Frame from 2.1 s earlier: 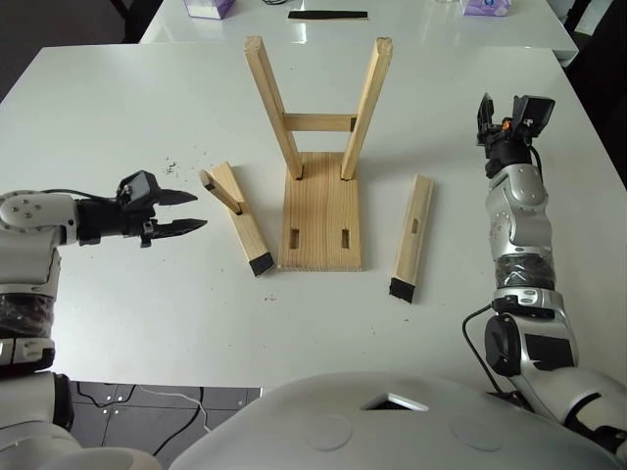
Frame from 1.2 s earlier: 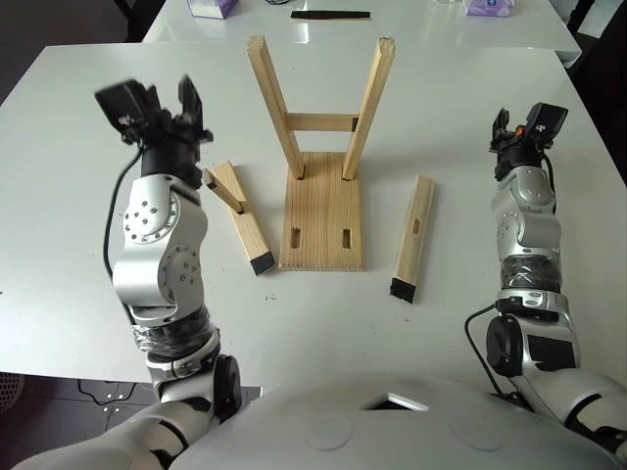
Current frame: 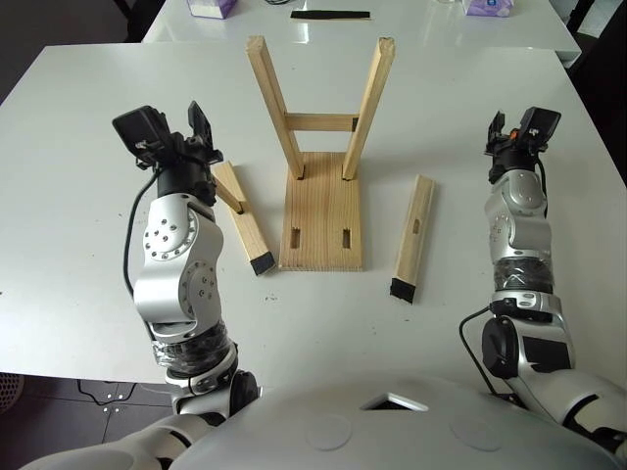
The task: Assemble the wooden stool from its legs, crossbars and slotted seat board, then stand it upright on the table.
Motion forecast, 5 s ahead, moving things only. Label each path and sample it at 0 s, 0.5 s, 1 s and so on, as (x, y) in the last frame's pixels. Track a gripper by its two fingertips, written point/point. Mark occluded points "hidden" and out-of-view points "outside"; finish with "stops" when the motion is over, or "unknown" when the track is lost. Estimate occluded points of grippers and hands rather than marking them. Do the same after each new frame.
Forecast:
wooden leg with crossbar: (238, 212) (238, 212) (238, 212) (238, 212) (238, 212) (238, 212) (238, 212) (239, 210) (239, 209) (228, 133) (160, 5)
left gripper: (157, 111)/(194, 100) (168, 122)/(201, 112) (95, 119)/(127, 103) (95, 175)/(122, 164) (141, 201)/(170, 193) (193, 215)/(227, 210) (224, 225)/(259, 222) (224, 228)/(255, 227) (224, 231)/(252, 233) (226, 157)/(252, 160) outside
right gripper: (499, 111)/(505, 116) (495, 115)/(500, 119) (494, 117)/(500, 121) (499, 110)/(504, 114) (504, 118)/(508, 122) (508, 130)/(512, 135) (508, 142)/(512, 147) (501, 155)/(505, 160) (495, 168)/(498, 173) (548, 166)/(549, 172) outside

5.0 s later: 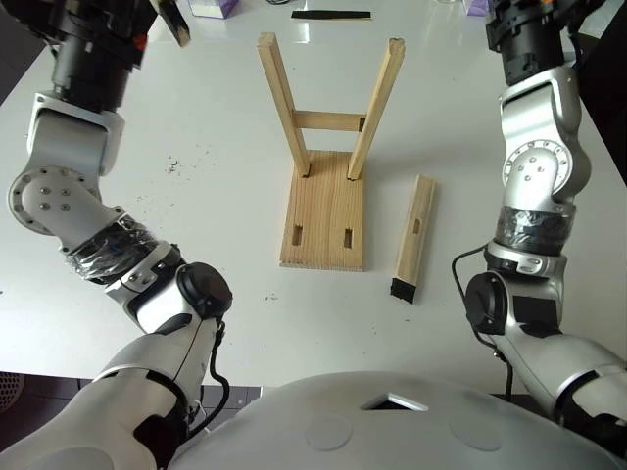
wooden stool seat with two legs: (326, 165) (326, 165) (326, 165) (326, 165) (326, 165) (326, 165) (326, 165) (327, 164) (329, 156) stops
wooden leg with crossbar: (160, 5) (229, 38) (298, 70) (331, 87) (349, 82) (376, 102) (377, 192) (374, 186) (362, 192) (360, 184) (360, 184)
left gripper: outside outside (318, 134)/(337, 169) (320, 139)/(339, 174) (314, 143)/(328, 177) (260, 156)/(278, 175) (137, 185)/(165, 161) (131, 186)/(154, 163) (140, 183)/(164, 159) (113, 179)/(136, 154) (64, 212)/(88, 189)
right gripper: outside outside (346, 86)/(328, 39) (340, 89)/(327, 52) (348, 90)/(343, 57) (361, 114)/(365, 84) (365, 209)/(366, 178) (363, 202)/(365, 173) (350, 209)/(352, 180) (375, 220)/(392, 181) (406, 215)/(430, 189)

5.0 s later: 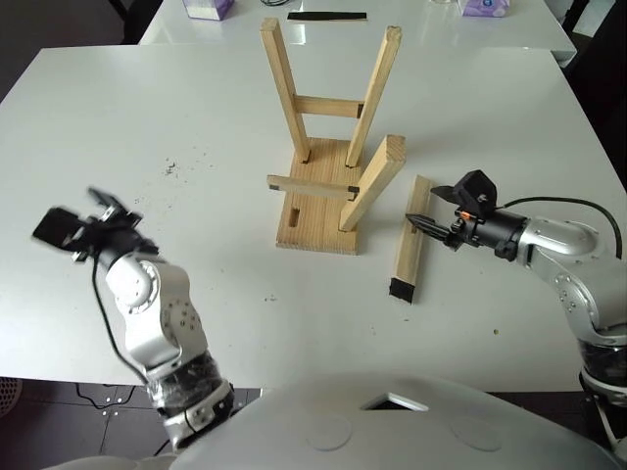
wooden stool seat with two legs: (329, 152) (329, 152) (329, 152) (329, 152) (329, 152) (329, 152) (303, 152) (259, 154) (252, 156) stops
wooden leg with crossbar: (360, 184) (360, 184) (360, 184) (360, 184) (360, 184) (360, 184) (348, 172) (328, 151) (324, 146) stops
slotted wooden leg: (412, 238) (412, 238) (420, 237) (433, 236) (448, 233) (434, 220) (391, 185) (332, 119) (327, 52) (361, 13) (393, 16)
left gripper: (64, 212)/(88, 189) outside outside (0, 268)/(4, 236) (0, 270)/(3, 238) outside outside outside outside (38, 106)/(46, 79) (134, 53)/(161, 40)
right gripper: (406, 215)/(430, 189) (400, 241)/(425, 225) (401, 236)/(427, 219) (418, 240)/(443, 221) (453, 252)/(474, 230) (444, 241)/(462, 221) (401, 209)/(419, 192) (344, 154)/(363, 139) (335, 90)/(357, 79) (355, 43)/(383, 32) (386, 52)/(414, 28)

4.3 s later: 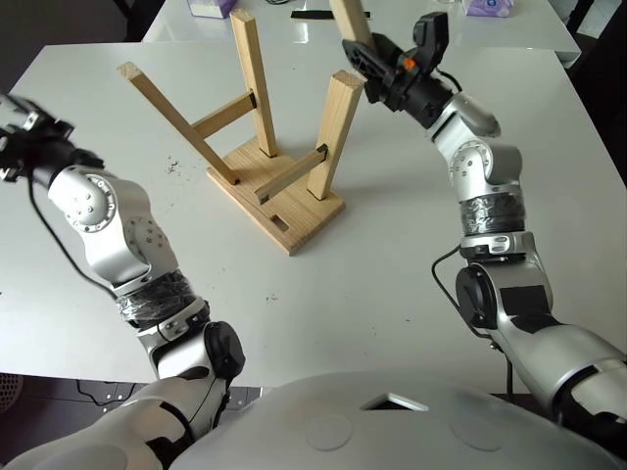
wooden stool seat with two legs: (252, 157) (252, 157) (252, 157) (252, 157) (252, 157) (252, 157) (252, 157) (252, 157) (254, 155) (261, 149) (282, 130)
wooden leg with crossbar: (322, 145) (322, 145) (322, 145) (322, 145) (322, 145) (322, 145) (322, 145) (322, 145) (325, 143) (332, 138) (350, 127)
slotted wooden leg: (348, 12) (380, 15) (412, 18) (405, 41) (371, 76) (350, 98) (329, 91) (181, 82) (180, 132) (220, 184) (238, 182)
left gripper: (0, 127)/(0, 95) (96, 74)/(115, 55) (192, 21)/(230, 16) (245, 0)/(291, 0) (271, 0)/(316, 0) (287, 0)/(331, 0) (288, 0)/(332, 0) (140, 0)/(178, 2) (153, 65)/(181, 75) (208, 133)/(228, 152) (234, 145)/(252, 168)
right gripper: (342, 40)/(370, 33) (374, 48)/(402, 29) (406, 56)/(433, 25) (411, 90)/(434, 54) (398, 141)/(415, 104) (391, 173)/(404, 135) (394, 170)/(393, 131) (445, 141)/(467, 118) (439, 137)/(466, 122) (420, 139)/(445, 127) (412, 138)/(438, 126)

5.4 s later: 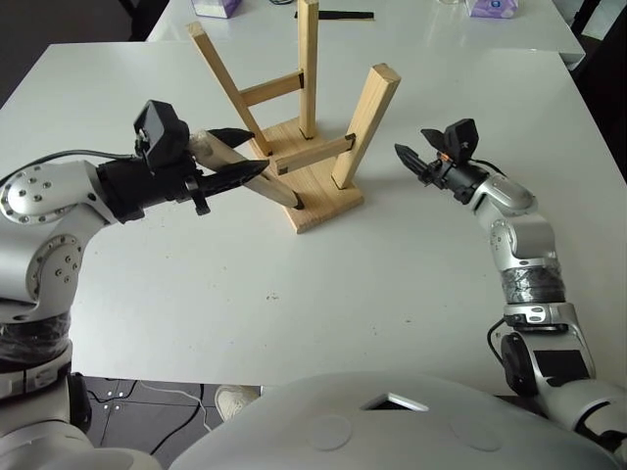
wooden stool seat with two legs: (289, 131) (289, 130) (289, 129) (291, 129) (293, 128) (298, 132) (313, 144) (323, 139) stops
wooden leg with crossbar: (352, 133) (350, 134) (348, 135) (347, 136) (347, 138) (351, 145) (368, 161) (377, 155) (380, 155) (374, 161) (372, 160)
slotted wooden leg: (247, 169) (244, 167) (242, 164) (243, 163) (244, 162) (248, 167) (260, 177) (271, 170) (274, 170) (267, 171) (266, 170)
left gripper: (255, 134)/(270, 162) (253, 132)/(267, 159) (251, 130)/(263, 157) (254, 130)/(265, 158) (258, 130)/(269, 159) (265, 136)/(274, 166) (278, 147)/(286, 178) (292, 143)/(299, 173) (297, 147)/(303, 178) (287, 143)/(292, 173) (287, 149)/(290, 180)
right gripper: (395, 144)/(420, 130) (394, 153)/(421, 141) (394, 163)/(421, 152) (399, 147)/(429, 137) (405, 125)/(438, 115) (411, 108)/(446, 99) (439, 71)/(476, 67) (478, 7)/(507, 8) (473, 5)/(489, 6) (471, 19)/(480, 22) (471, 35)/(478, 37)

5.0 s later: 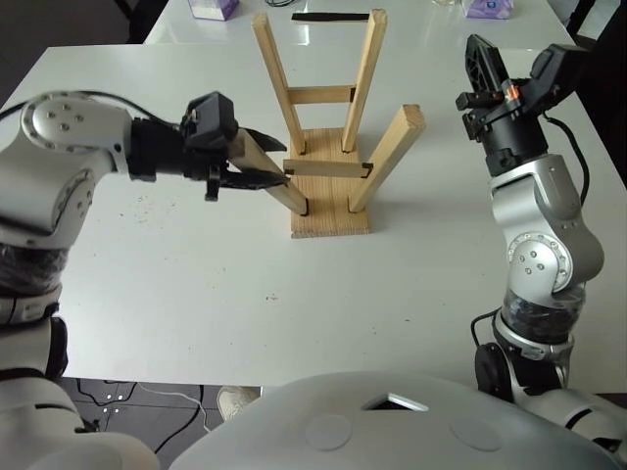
wooden stool seat with two legs: (324, 139) (326, 127) (319, 124) (322, 129) (341, 134) (339, 134) (337, 132) (341, 131) (341, 129) (328, 131) (329, 136)
wooden leg with crossbar: (372, 160) (365, 145) (366, 136) (372, 138) (390, 156) (395, 151) (397, 150) (398, 150) (389, 148) (371, 156) (359, 164)
slotted wooden leg: (266, 170) (273, 149) (265, 155) (271, 157) (289, 159) (296, 163) (299, 162) (303, 162) (295, 156) (274, 161) (263, 154)
left gripper: (287, 149)/(290, 180) (294, 125)/(295, 152) (282, 127)/(290, 154) (283, 127)/(289, 150) (309, 134)/(312, 161) (316, 138)/(320, 166) (318, 136)/(325, 162) (323, 137)/(327, 164) (316, 133)/(319, 160) (287, 135)/(293, 167) (247, 116)/(265, 156)
right gripper: (471, 35)/(478, 37) (469, 48)/(476, 50) (471, 33)/(477, 35) (448, 20)/(455, 22) (418, 34)/(426, 36) (331, 33)/(341, 33) (333, 149)/(339, 149) (431, 0)/(441, 0) (430, 99)/(436, 99) (418, 128)/(424, 126) (458, 125)/(464, 123)

